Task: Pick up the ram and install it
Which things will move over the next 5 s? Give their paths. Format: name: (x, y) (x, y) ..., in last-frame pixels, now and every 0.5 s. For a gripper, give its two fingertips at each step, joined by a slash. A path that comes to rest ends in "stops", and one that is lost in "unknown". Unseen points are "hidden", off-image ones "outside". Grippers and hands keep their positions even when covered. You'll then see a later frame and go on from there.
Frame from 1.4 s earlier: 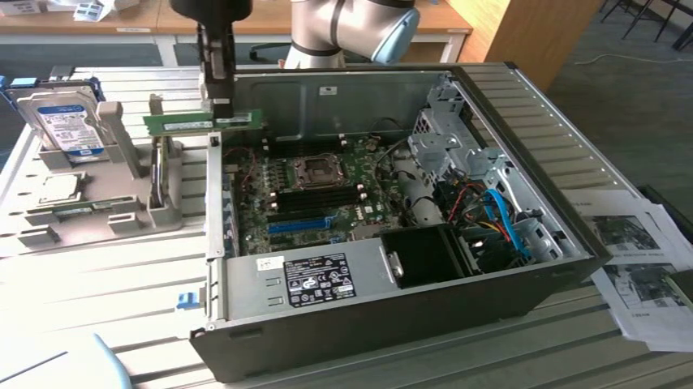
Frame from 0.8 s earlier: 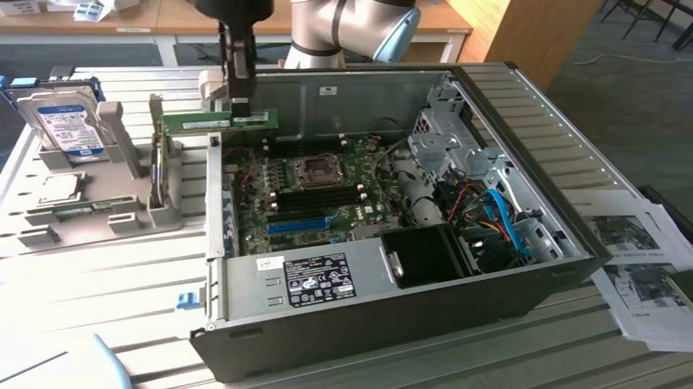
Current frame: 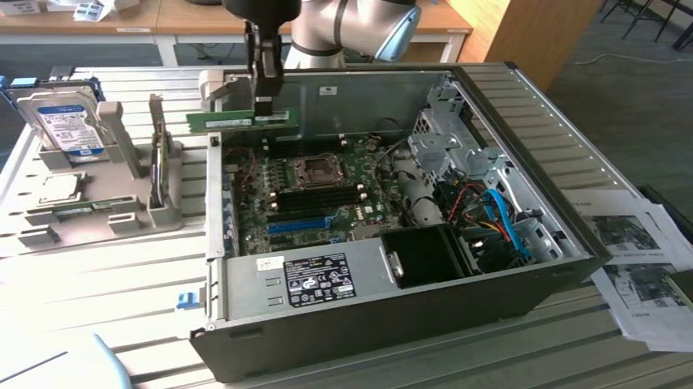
green RAM stick: (244, 120) (257, 119) (270, 119) (282, 118) (295, 117) (309, 117) (315, 117) (318, 117) (318, 118) (318, 122) (318, 126)
robot gripper: (263, 116)/(263, 111) (278, 115)/(278, 111) (292, 114)/(292, 110) (306, 114)/(306, 110) (320, 113)/(320, 109) (334, 112)/(332, 108) (340, 112)/(339, 108) (343, 112)/(342, 108) (343, 114)/(342, 110) (343, 117)/(342, 114) (342, 121)/(341, 118)

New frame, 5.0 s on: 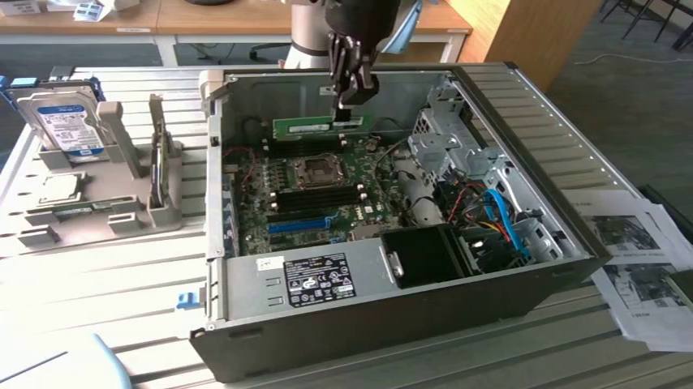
green RAM stick: (318, 126) (318, 130) (318, 135) (317, 139) (317, 139) (317, 139) (317, 141) (317, 144) (317, 148) (317, 153) (316, 158)
robot gripper: (342, 121)/(341, 118) (342, 125)/(341, 122) (342, 130)/(340, 126) (341, 134)/(340, 130) (341, 135)/(340, 131) (341, 135)/(340, 131) (341, 136)/(340, 132) (340, 139)/(339, 136) (339, 144)/(338, 141) (339, 149)/(338, 146) (338, 154)/(337, 151)

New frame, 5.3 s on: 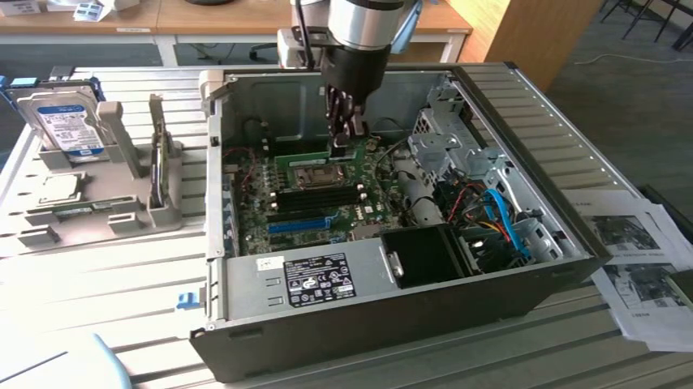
green RAM stick: (316, 161) (316, 165) (316, 169) (316, 172) (316, 175) (316, 179) stops
robot gripper: (338, 157)/(337, 153) (338, 161)/(337, 157) (338, 164)/(337, 161) (337, 168)/(336, 164) (337, 171)/(335, 167) stops

